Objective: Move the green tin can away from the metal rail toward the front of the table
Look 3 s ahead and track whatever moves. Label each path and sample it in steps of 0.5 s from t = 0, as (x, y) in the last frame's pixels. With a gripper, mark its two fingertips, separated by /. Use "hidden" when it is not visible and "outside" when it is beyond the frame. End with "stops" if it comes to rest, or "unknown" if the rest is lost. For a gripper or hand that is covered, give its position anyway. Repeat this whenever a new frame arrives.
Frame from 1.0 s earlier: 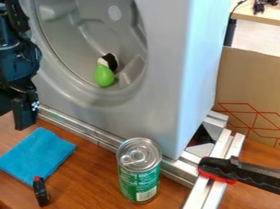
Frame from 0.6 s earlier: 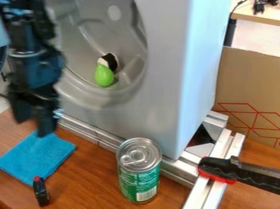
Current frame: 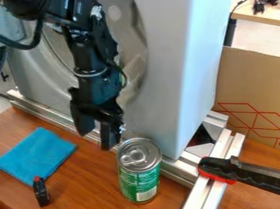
green tin can: (139, 170) (139, 170) (138, 171) (138, 172) (130, 183) (112, 204) (108, 207)
black robot gripper: (83, 134)/(108, 149) (104, 138)/(131, 152) (105, 147)/(133, 160) (106, 157)/(135, 169) (98, 176)/(129, 187) (70, 203)/(105, 205) (59, 195)/(94, 207)

